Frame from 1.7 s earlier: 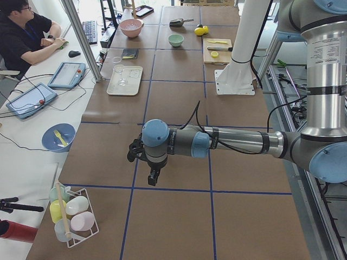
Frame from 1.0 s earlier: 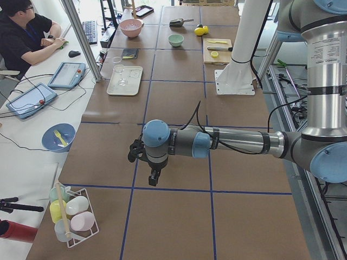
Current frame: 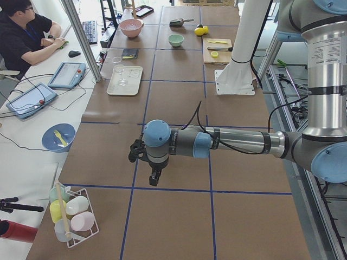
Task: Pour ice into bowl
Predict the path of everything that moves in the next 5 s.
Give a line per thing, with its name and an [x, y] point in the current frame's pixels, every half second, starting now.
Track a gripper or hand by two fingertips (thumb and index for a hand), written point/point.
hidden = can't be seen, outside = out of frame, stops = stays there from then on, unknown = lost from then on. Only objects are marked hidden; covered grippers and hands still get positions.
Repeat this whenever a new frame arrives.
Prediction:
green bowl: [176, 40] [176, 40] [176, 40] [176, 40] [176, 40] [177, 41] [172, 47] [170, 67] [170, 85] [171, 95] [171, 96]
hand on the left: [63, 39]/[68, 42] [63, 39]/[68, 42] [63, 39]/[68, 42] [37, 43]/[36, 49] [24, 45]/[21, 52] stops
robot's right gripper: [171, 3]/outside [173, 9]/[170, 6] [176, 22]/[172, 19] [176, 35]/[173, 31] [177, 38]/[175, 36] [174, 38]/[174, 38] [170, 44]/[170, 44] [170, 62]/[170, 61] [170, 83]/[170, 83] [171, 90]/[171, 90] [164, 88]/[165, 82]

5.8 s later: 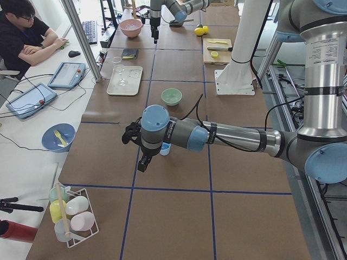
hand on the left: [25, 45]/[22, 51] [59, 40]/[62, 43] [61, 37]/[66, 40] [58, 35]/[62, 38] [56, 35]/[60, 38] [53, 36]/[57, 39] stops
hand on the right: outside [46, 39]/[43, 43] [46, 39]/[44, 43] [47, 39]/[45, 42] [48, 39]/[46, 42] [49, 38]/[47, 42] [49, 38]/[47, 42] [47, 34]/[45, 37] [39, 22]/[36, 22] [30, 11]/[28, 7] [28, 7]/[26, 3]
robot's left gripper: [144, 168]/[154, 151] [130, 153]/[145, 140] [127, 137]/[140, 124] [140, 138]/[151, 124] [151, 142]/[158, 127] [161, 143]/[165, 129] [168, 151]/[170, 138] [167, 153]/[169, 140] [166, 154]/[168, 141] [162, 156]/[163, 143] [160, 155]/[161, 142]
robot's right gripper: [156, 44]/[153, 38] [160, 17]/[155, 12] [169, 5]/[165, 1] [172, 4]/[170, 0] stops

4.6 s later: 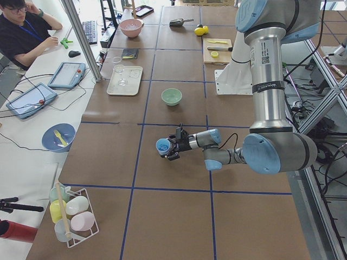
light blue cup: [164, 146] [162, 146] [162, 142] [163, 128] [163, 113] [163, 106] [162, 102] [161, 99] [161, 96] [161, 94] [161, 92]
robot's left gripper: [161, 156]/[162, 143] [160, 155]/[161, 142] [158, 153]/[159, 144] [158, 137]/[160, 128] [158, 114]/[163, 109] [156, 108]/[162, 107] [155, 104]/[161, 105] [154, 99]/[160, 104] [155, 92]/[160, 99] [156, 89]/[160, 97] [156, 88]/[159, 97]

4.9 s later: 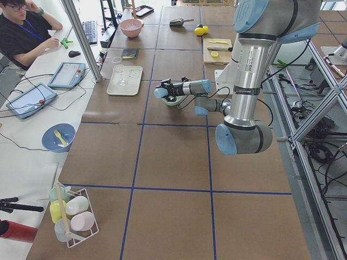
light blue cup: [161, 92] [161, 91] [160, 91] [160, 90] [159, 89] [159, 88] [161, 86] [165, 85] [168, 86] [165, 101] [163, 116]
hand on the left: [55, 38]/[59, 41] [55, 38]/[59, 41] [55, 38]/[59, 41] [55, 38]/[59, 41] [55, 38]/[59, 41] [55, 38]/[59, 41] [55, 38]/[59, 41] [55, 38]/[59, 41] [54, 38]/[59, 40] [52, 36]/[56, 38] [49, 34]/[53, 36]
hand on the right: [29, 6]/[25, 2] [29, 6]/[25, 2] [29, 6]/[25, 2] [29, 6]/[25, 2] [29, 6]/[25, 2] [29, 6]/[25, 2] [30, 8]/[27, 3] [33, 10]/[31, 5] [36, 13]/[34, 9] [39, 24]/[37, 23] [43, 34]/[40, 37]
robot's left gripper: [156, 88]/[159, 97] [156, 87]/[159, 96] [156, 86]/[159, 96] [156, 86]/[159, 96] [156, 85]/[157, 95] [156, 85]/[157, 95] [157, 80]/[159, 90] [160, 81]/[165, 86] [161, 86]/[168, 85] [161, 93]/[166, 87] [159, 117]/[163, 109]

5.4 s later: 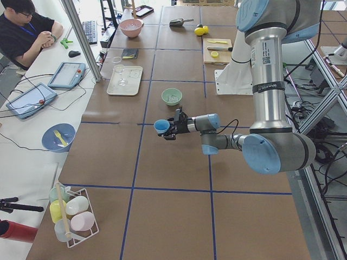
light blue cup: [162, 127] [161, 135] [161, 143] [161, 145] [163, 145] stops
robot's left gripper: [158, 136]/[160, 126] [156, 148]/[157, 138] [156, 152]/[157, 142] [157, 153]/[158, 144] [159, 153]/[160, 143] [160, 152]/[161, 143] [160, 150]/[162, 137] [160, 144]/[163, 132] [152, 142]/[158, 131] [136, 148]/[145, 138] [125, 165]/[136, 154]
robot's right gripper: [176, 5]/[173, 0] [176, 5]/[173, 0] [176, 4]/[173, 0] [176, 4]/[173, 0] [176, 4]/[173, 0] [176, 4]/[173, 0] [175, 4]/outside [175, 4]/outside [175, 3]/outside [173, 2]/outside [170, 2]/outside

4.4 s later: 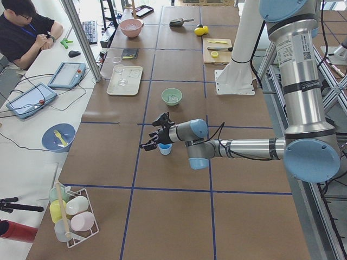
green bowl: [171, 96] [171, 96] [171, 96] [171, 96] [171, 96] [171, 96] [171, 96] [171, 96] [171, 96] [171, 96] [166, 89]
robot's left gripper: [141, 146]/[149, 136] [127, 158]/[138, 147] [130, 178]/[139, 163] [147, 184]/[154, 166] [153, 190]/[162, 171] [156, 191]/[163, 172] stops
robot's right gripper: [173, 2]/outside [171, 2]/outside [167, 5]/[163, 2] [163, 17]/[159, 15] [164, 39]/[162, 36] [166, 63]/[165, 58] [165, 85]/[165, 77] [168, 89]/[168, 83] [170, 93]/[170, 88] [170, 92]/[170, 90] [168, 87]/[168, 87]

